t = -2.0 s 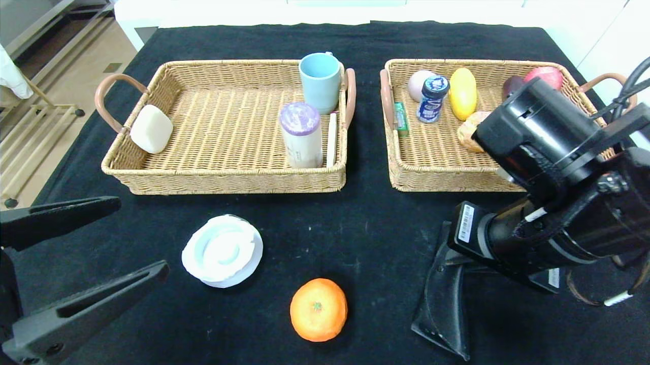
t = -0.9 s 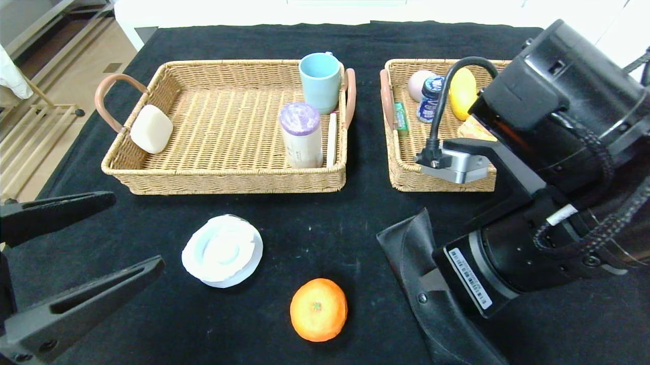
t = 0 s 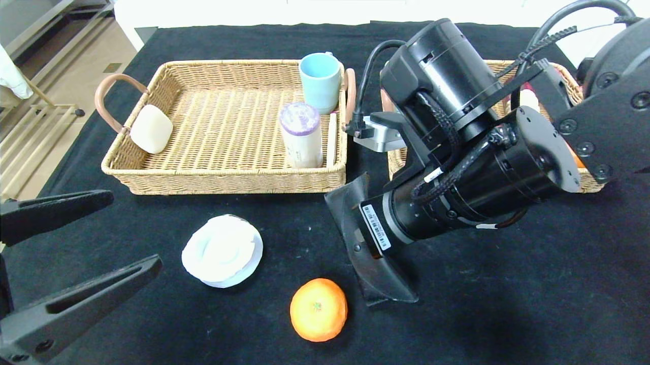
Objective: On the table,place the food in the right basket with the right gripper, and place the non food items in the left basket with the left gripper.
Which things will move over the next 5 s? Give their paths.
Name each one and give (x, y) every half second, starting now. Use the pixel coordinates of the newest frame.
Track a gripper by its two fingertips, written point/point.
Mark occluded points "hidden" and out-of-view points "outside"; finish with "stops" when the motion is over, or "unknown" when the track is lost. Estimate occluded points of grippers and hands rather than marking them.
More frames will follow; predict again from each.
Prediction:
left gripper: (113, 197)/(160, 261) (115, 199)/(163, 263) (118, 201)/(165, 264) (124, 204)/(171, 267) (130, 221)/(176, 280) (118, 228)/(176, 275) (217, 249)/(222, 250) (233, 242)/(239, 246) (225, 244)/(232, 247) (217, 247)/(223, 249) (213, 249)/(218, 250)
right gripper: (363, 230)/(355, 236) (358, 226)/(349, 235) (357, 224)/(347, 235) (394, 232)/(373, 253) (460, 226)/(417, 270) (498, 213)/(461, 262) (519, 214)/(487, 259) (527, 209)/(493, 250) (523, 211)/(489, 251) (518, 213)/(483, 253) (516, 216)/(482, 255)

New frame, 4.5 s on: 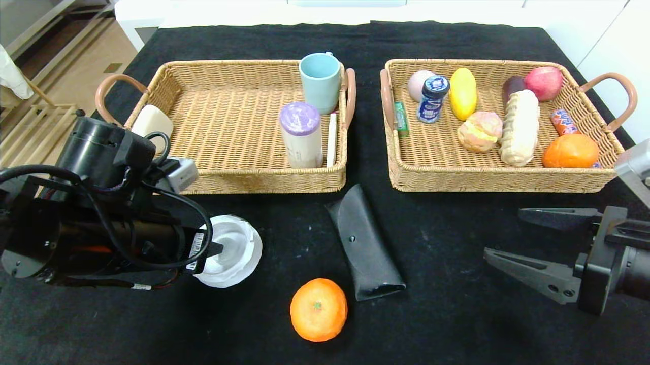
white round dish: (222, 250) (225, 254) (227, 257) (214, 232) (191, 187) (200, 133) (217, 93) (216, 103) (197, 115) stops
left gripper: (217, 246)/(223, 248) (213, 248)/(218, 250) (209, 251)/(212, 252) (192, 226)/(195, 227) (166, 184)/(170, 184) (175, 133)/(179, 133) (196, 96)/(199, 95) (211, 104)/(214, 101) (220, 110)/(225, 103) (240, 134)/(247, 131) (268, 180)/(275, 180)

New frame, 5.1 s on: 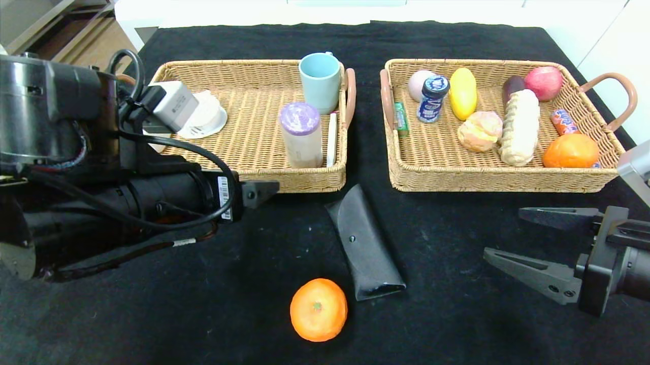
orange: (319, 309) (319, 309) (319, 309) (319, 309) (319, 309) (319, 309) (319, 309) (321, 305) (319, 290) (345, 266) (410, 242)
left gripper: (272, 187)/(279, 187) (274, 226)/(308, 249) (277, 261)/(333, 305) (287, 274)/(342, 320) (296, 280)/(348, 329) (302, 283)/(352, 333) (305, 285)/(349, 330) (308, 284)/(349, 325) (304, 270)/(349, 311) (327, 247)/(377, 289) (394, 223)/(443, 264)
right gripper: (519, 211)/(483, 251) (516, 215)/(481, 255) (513, 218)/(479, 257) (513, 217)/(479, 257) (514, 217)/(480, 257) (514, 217)/(480, 258) (513, 217)/(480, 258) (513, 217)/(480, 258) (526, 206)/(491, 244) (563, 174)/(524, 203) (617, 135)/(572, 157)

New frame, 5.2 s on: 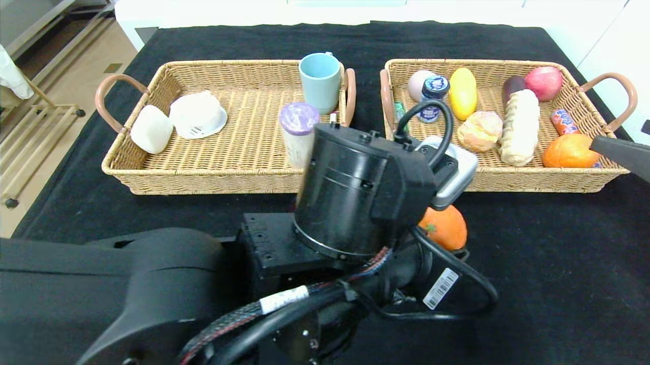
orange: (437, 232) (459, 249) (459, 260) stops
left gripper: (422, 213)/(469, 252) (448, 228)/(482, 269) (451, 237)/(485, 277) (448, 236)/(487, 277) (441, 230)/(491, 276) (432, 216)/(480, 257) (405, 196)/(458, 234) (361, 205)/(423, 221) (342, 215)/(407, 220) (344, 223)/(407, 229) (347, 232)/(408, 238)
right gripper: (638, 122)/(591, 143) (649, 110)/(627, 121) (649, 104)/(638, 117) (649, 104)/(638, 117) (649, 104)/(638, 117) (649, 104)/(637, 117) (649, 107)/(621, 122) (649, 107)/(620, 122) (649, 108)/(618, 124) (649, 110)/(615, 127) (649, 111)/(613, 129)

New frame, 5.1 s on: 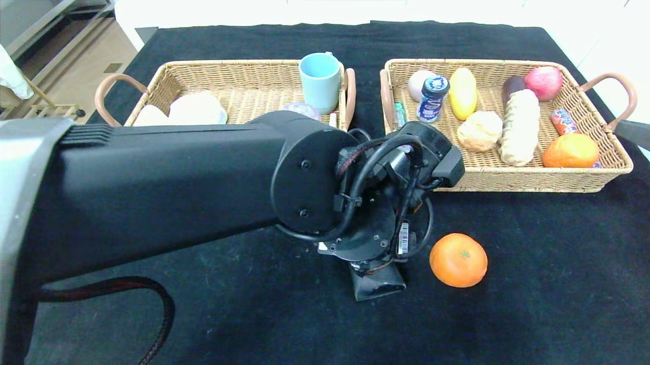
black leather glasses case: (364, 244) (364, 244) (372, 245) (373, 245) (373, 246) (359, 249) (289, 245) (231, 216) (215, 169) (224, 123) (232, 84)
left gripper: (347, 233)/(408, 239) (351, 239)/(403, 245) (365, 242)/(389, 245) (368, 242)/(386, 245) (368, 243)/(386, 246) (355, 241)/(374, 247) (286, 237)/(303, 245) (228, 213)/(243, 220) (212, 168)/(227, 176) (220, 121)/(235, 127) (227, 82)/(242, 87)
right gripper: (649, 112)/(612, 130) (649, 112)/(610, 130) (649, 112)/(609, 131) (649, 113)/(606, 132) (649, 114)/(606, 132) (649, 116)/(603, 135) (649, 118)/(600, 137) (648, 122)/(598, 138) (645, 125)/(597, 139) stops

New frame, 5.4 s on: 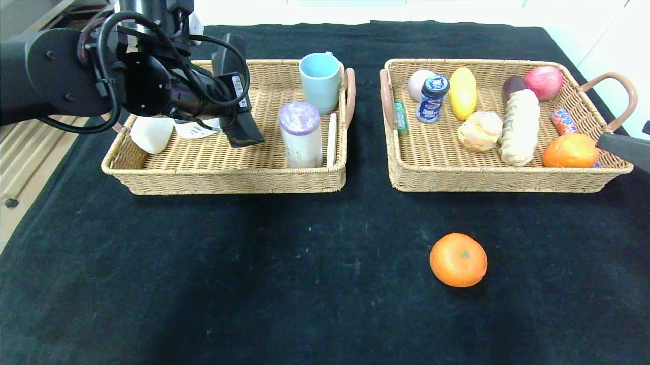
black leather glasses case: (237, 92) (249, 112) (253, 118) stops
left gripper: (233, 90)/(247, 95) (240, 97)/(258, 99) (240, 100)/(259, 103) (233, 130)/(250, 143) (194, 221)/(238, 270) (212, 235)/(252, 298) (213, 240)/(252, 308) (212, 245)/(250, 315) (211, 249)/(249, 323) stops
right gripper: (643, 128)/(596, 140) (643, 128)/(596, 140) (642, 128)/(595, 140) (631, 135)/(585, 150) (593, 160)/(549, 176) (560, 196)/(510, 216) (521, 210)/(479, 229) (481, 221)/(448, 240) (442, 233)/(417, 250) (443, 235)/(420, 251) (449, 239)/(421, 252)

